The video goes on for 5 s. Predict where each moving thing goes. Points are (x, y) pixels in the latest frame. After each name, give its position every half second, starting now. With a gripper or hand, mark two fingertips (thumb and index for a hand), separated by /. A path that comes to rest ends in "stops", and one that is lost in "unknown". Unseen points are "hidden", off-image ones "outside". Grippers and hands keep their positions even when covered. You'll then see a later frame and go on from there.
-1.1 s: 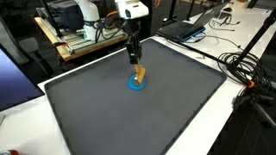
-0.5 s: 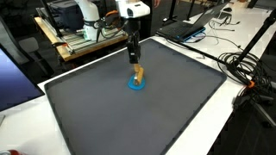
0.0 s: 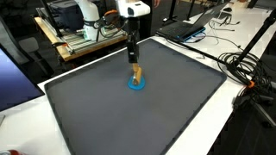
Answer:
wooden hand roller: (137, 73) (133, 73) (129, 73) (126, 73) (121, 71) (125, 61) (135, 45) (147, 33) (159, 22) (163, 23) (164, 33)
human hand on the right: (155, 5)/(156, 7) (155, 5)/(156, 7) (155, 5)/(156, 7) (155, 5)/(156, 7) (155, 6)/(156, 8) (155, 6)/(156, 9) (158, 6)/(159, 9) (162, 7)/(162, 10) (166, 8)/(166, 11) outside (158, 1)/(160, 3)
gripper: (133, 59)/(134, 54) (131, 58)/(132, 54) (127, 59)/(128, 54) (123, 59)/(125, 55) (115, 58)/(119, 53) (112, 45)/(118, 40) (125, 21)/(131, 18) (144, 6)/(148, 5) outside outside/(166, 1) (169, 14)/(167, 17)

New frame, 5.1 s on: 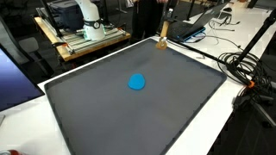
wooden hand roller: (163, 37) (163, 42) (160, 45) (151, 55) (143, 70) (131, 78) (125, 76) (118, 71) (120, 59) (133, 39) (146, 19)
human hand on the right: (158, 1)/(160, 3) (156, 2)/(159, 4) (153, 1)/(156, 3) (153, 2)/(153, 4) (163, 7)/(163, 10) (162, 6)/(162, 10) stops
human hand on the left: (138, 0)/(135, 2) (139, 0)/(136, 2) (138, 1)/(136, 2) (136, 1)/(133, 4) outside outside (132, 1)/(129, 3) (132, 2)/(127, 5) stops
gripper: (169, 18)/(167, 21) (171, 25)/(168, 26) (167, 29)/(166, 28) (154, 38)/(156, 36) (139, 55)/(146, 50) (120, 64)/(129, 59) (110, 62)/(120, 58) (98, 55)/(108, 51) (98, 37)/(110, 32) (116, 5)/(128, 1) outside

